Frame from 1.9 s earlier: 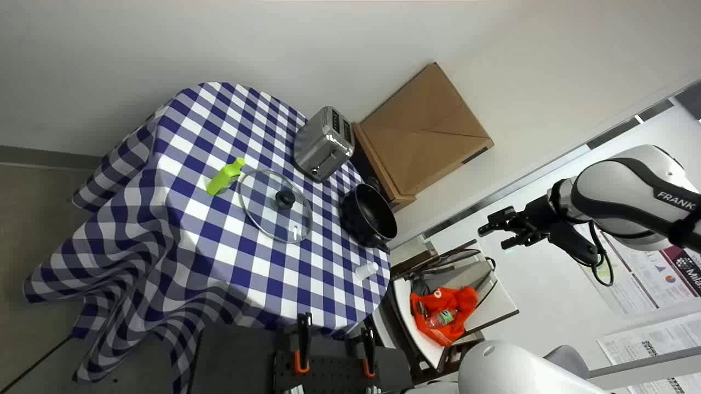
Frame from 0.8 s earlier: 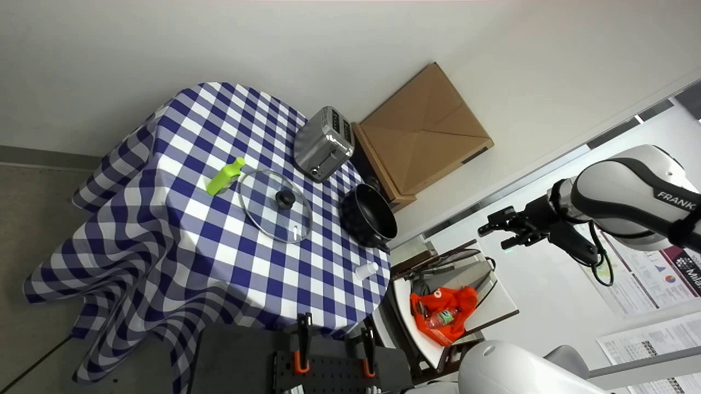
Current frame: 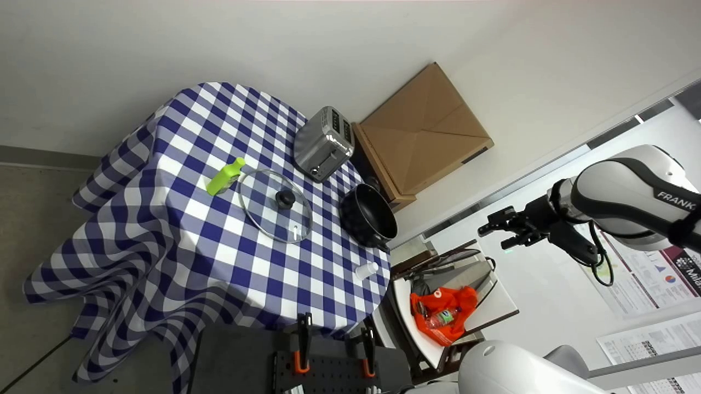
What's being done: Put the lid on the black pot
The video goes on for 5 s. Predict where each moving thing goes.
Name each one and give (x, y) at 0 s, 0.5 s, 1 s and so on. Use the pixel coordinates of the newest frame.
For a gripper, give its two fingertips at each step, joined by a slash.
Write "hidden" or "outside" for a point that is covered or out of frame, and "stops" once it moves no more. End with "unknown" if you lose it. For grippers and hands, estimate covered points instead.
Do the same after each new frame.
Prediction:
gripper: (503, 246)/(481, 234) (498, 242)/(475, 231) (451, 212)/(428, 208) (407, 189)/(384, 185) (377, 187)/(355, 182) (376, 188)/(354, 183) (354, 189)/(332, 182) (329, 191)/(306, 185) (311, 185)/(288, 179) (302, 186)/(279, 180) (302, 192)/(278, 188)

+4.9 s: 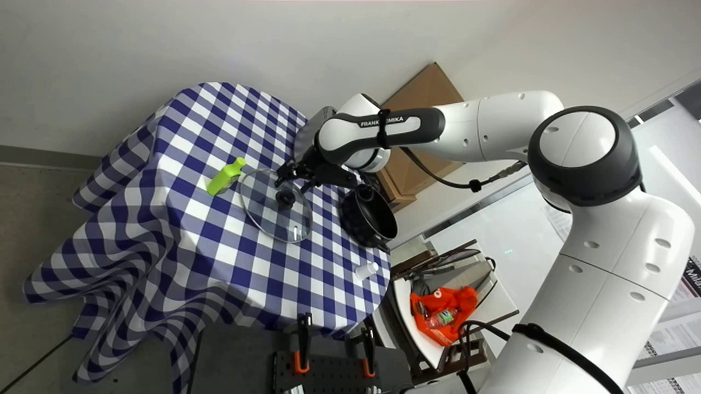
glass lid with black knob: (276, 206) (276, 206) (276, 206) (276, 207) (277, 209) (277, 209) (277, 209) (277, 207) (277, 204) (292, 189) (319, 177)
gripper: (302, 192)/(278, 188) (300, 195)/(276, 192) (293, 198)/(274, 196) (289, 194)/(279, 193) (292, 194)/(281, 193) (305, 200)/(282, 198) (301, 206)/(282, 204) (296, 204)/(284, 203) (296, 200)/(284, 199) (310, 185)/(298, 184) (333, 175)/(322, 172)

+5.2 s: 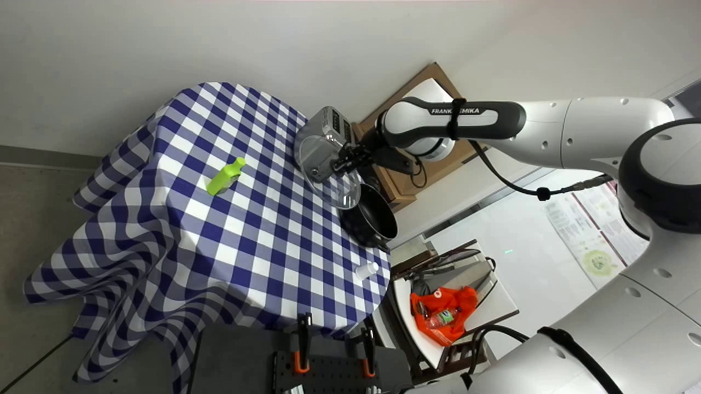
glass lid with black knob: (330, 172) (359, 181) (389, 189) (383, 193) (377, 197) (374, 200) (376, 204) (376, 209) stops
gripper: (347, 171)/(336, 168) (377, 169)/(367, 165) (404, 190)/(395, 186) (405, 204)/(397, 199) (389, 200)/(381, 196) (387, 199)/(379, 195) (390, 204)/(382, 200) (390, 210)/(382, 205) stops

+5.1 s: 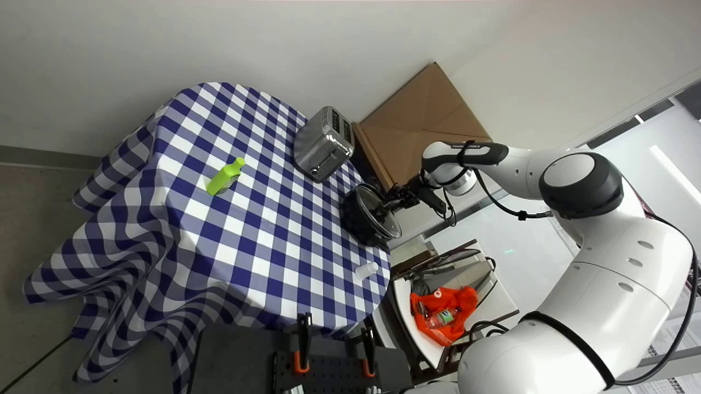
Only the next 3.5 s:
glass lid with black knob: (379, 210) (379, 209) (379, 206) (379, 204) (373, 201) (367, 198) stops
black pot: (369, 214) (369, 213) (369, 210) (369, 209) (364, 205) (358, 202) stops
gripper: (393, 211)/(385, 206) (393, 209)/(385, 205) (392, 205)/(384, 201) (392, 204)/(383, 201) (386, 200)/(378, 195) (380, 197)/(370, 191) (390, 196)/(376, 184) (385, 176)/(368, 165)

